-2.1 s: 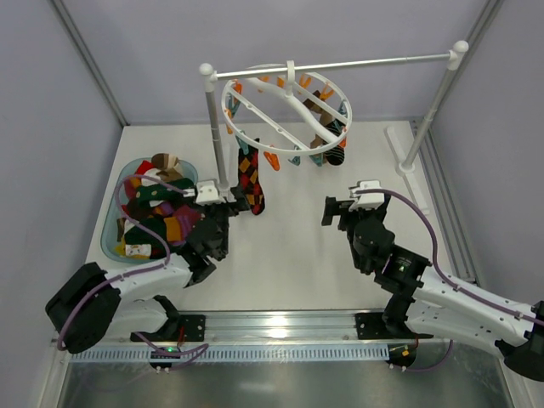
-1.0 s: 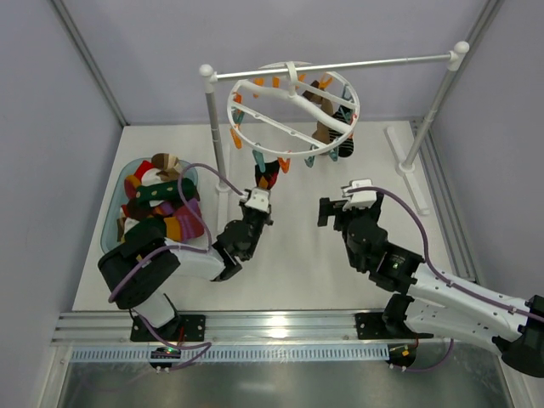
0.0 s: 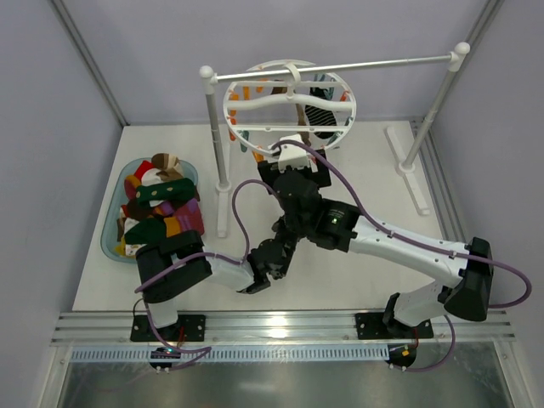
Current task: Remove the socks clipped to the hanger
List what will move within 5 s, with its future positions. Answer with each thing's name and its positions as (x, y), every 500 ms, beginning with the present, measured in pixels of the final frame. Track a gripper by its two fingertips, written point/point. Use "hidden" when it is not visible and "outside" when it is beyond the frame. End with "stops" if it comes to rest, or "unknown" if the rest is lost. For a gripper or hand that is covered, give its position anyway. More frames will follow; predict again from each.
red and orange argyle sock: hidden hidden hidden hidden hidden (245, 188) (205, 188) (158, 184) (142, 191) (144, 194) (148, 199)
black sock with white stripes: (320, 113) (317, 110) (310, 109) (309, 107) (311, 117) (304, 122) (304, 122) (313, 124) (316, 130) (322, 132) (327, 138)
brown sock: (293, 110) (285, 108) (291, 113) (280, 105) (285, 121) (284, 123) (286, 123) (288, 123) (292, 123) (298, 124) (302, 126)
robot's left gripper: (297, 203)/(297, 203) (296, 202)/(296, 202) (296, 203)/(296, 203) (297, 205)/(297, 205) (295, 207)/(295, 207) (250, 186)/(250, 186) (187, 172)/(187, 172) (145, 180)/(145, 179) (132, 200)/(133, 198) (124, 215)/(142, 189) (126, 210)/(147, 184)
robot's right gripper: (278, 167)/(314, 159) (279, 164)/(311, 159) (287, 165)/(306, 163) (299, 164)/(302, 164) (285, 166)/(318, 163) (306, 189)/(343, 184) (334, 192)/(370, 191) (338, 193)/(373, 192) (339, 197)/(373, 197) stops

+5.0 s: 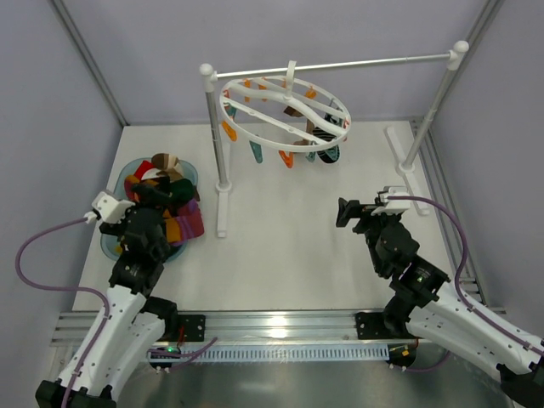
black sock with white stripes: (327, 139) (325, 140) (323, 137) (321, 133) (321, 130) (319, 128) (315, 131) (320, 150) (315, 166) (312, 183) (309, 195)
brown sock: (303, 127) (303, 127) (301, 126) (300, 125) (298, 125) (296, 123) (295, 124) (300, 125) (318, 124) (329, 142) (333, 163)
robot's left gripper: (128, 209)/(148, 184) (173, 185)/(203, 170) (221, 193)/(252, 192) (236, 198)/(265, 202) (234, 200)/(263, 205) (234, 200)/(263, 205) (233, 200)/(262, 205) (233, 201)/(262, 205) (235, 201)/(264, 206) (245, 204)/(273, 212) (249, 205)/(276, 215)
robot's right gripper: (340, 198)/(374, 198) (345, 196)/(379, 198) (336, 178)/(366, 180) (334, 149)/(360, 152) (325, 137)/(349, 140) (315, 134)/(336, 134) (319, 138)/(319, 138) (324, 156)/(325, 156) (315, 174)/(316, 174) (306, 198)/(307, 198) (306, 211)/(307, 211)

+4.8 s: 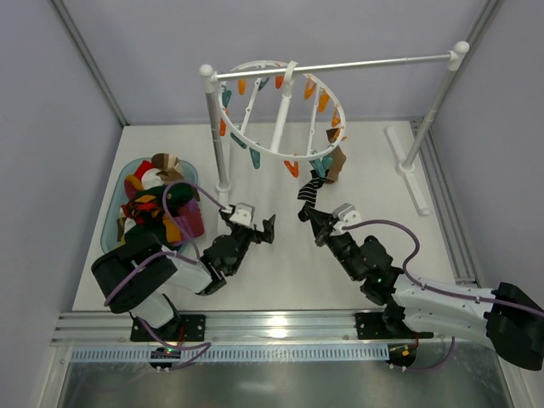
black sock with white stripes: (310, 194) (305, 199) (303, 201) (301, 199) (301, 199) (296, 201) (292, 205) (290, 207) (289, 208) (289, 208) (282, 212)
brown sock: (335, 157) (330, 175) (328, 183) (327, 183) (326, 184) (323, 184) (321, 185) (319, 186) (321, 188) (323, 191) (311, 200)
robot's left gripper: (247, 205)/(275, 214) (255, 200)/(282, 211) (267, 189)/(291, 203) (284, 196)/(306, 211) (296, 195)/(310, 204) (299, 205)/(299, 205) (294, 209)/(294, 209) stops
robot's right gripper: (307, 207)/(307, 207) (301, 218)/(301, 218) (299, 222)/(300, 221) (295, 221)/(295, 221) (293, 223)/(294, 222) (292, 225)/(317, 207) (292, 206)/(320, 184) (283, 197)/(307, 175) (280, 187)/(300, 167) (282, 180)/(289, 172) (281, 177)/(291, 167)

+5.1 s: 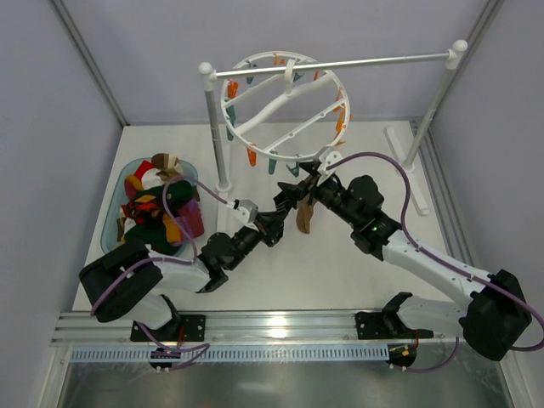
black sock with white stripes: (280, 212) (228, 195) (184, 196) (164, 198) (160, 200) stops
brown sock: (308, 202) (321, 180) (329, 172) (330, 170) (327, 174) (325, 176) (325, 175) (326, 174) (327, 174) (326, 175) (319, 188)
robot's left gripper: (287, 211)/(287, 212) (212, 189)/(212, 189) (160, 199)/(160, 199) (145, 210)/(162, 188) (146, 210)/(165, 187) (142, 214)/(162, 191) (205, 191)/(235, 186) (290, 189)/(317, 203) (312, 175)/(338, 190) (325, 172)/(331, 175) (319, 188)/(319, 188)
robot's right gripper: (279, 182)/(298, 164) (305, 192)/(333, 173) (319, 194)/(350, 178) (323, 195)/(354, 179) (322, 196)/(353, 179) (325, 196)/(357, 180) (352, 178)/(383, 174) (363, 174)/(389, 175) (361, 177)/(386, 176) (360, 178)/(385, 177) (356, 179)/(381, 176)

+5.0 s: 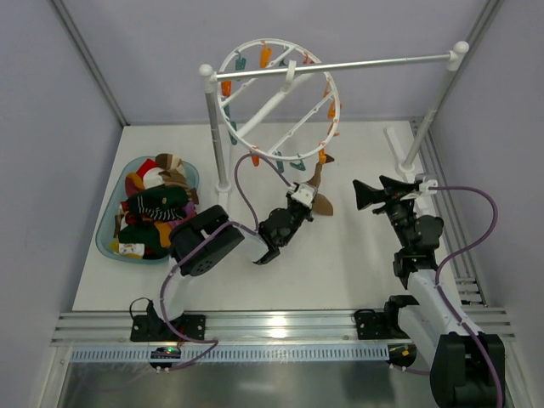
brown sock: (318, 189) (306, 200) (295, 207) (292, 211) (292, 216) (287, 215) (255, 198) (197, 183) (172, 163) (167, 172) (164, 178)
white round clip hanger: (279, 99) (280, 100) (284, 102) (285, 103) (284, 102) (288, 110) (292, 107) (291, 110) stops
robot's left gripper: (318, 190)/(318, 190) (300, 203)/(300, 203) (290, 205)/(290, 205) (288, 206)/(288, 206) (288, 206)/(288, 206) (282, 207)/(282, 207) (244, 181)/(244, 181) (185, 174)/(185, 173) (156, 157)/(156, 157) (143, 167)/(143, 167) (146, 191)/(168, 173)
robot's right gripper: (356, 180)/(380, 176) (317, 201)/(337, 182) (292, 182)/(313, 160) (285, 176)/(306, 158) (293, 164)/(296, 160) (293, 181)/(319, 163) (323, 183)/(354, 173) (324, 185)/(355, 176) (326, 186)/(358, 176) (327, 189)/(358, 179) (327, 191)/(358, 181)

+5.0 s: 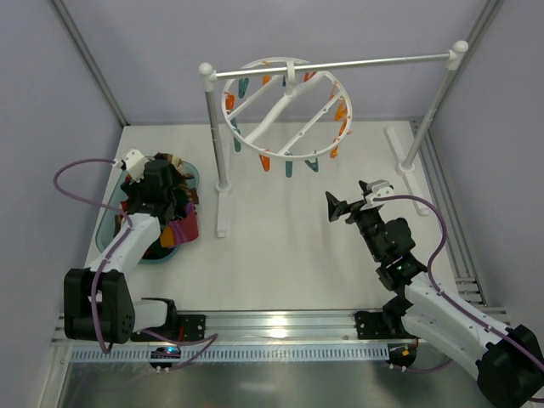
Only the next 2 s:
robot's left gripper: (146, 191)/(168, 173) (143, 195)/(166, 174) (192, 186)/(224, 182) (234, 179)/(263, 192) (226, 187)/(256, 197)

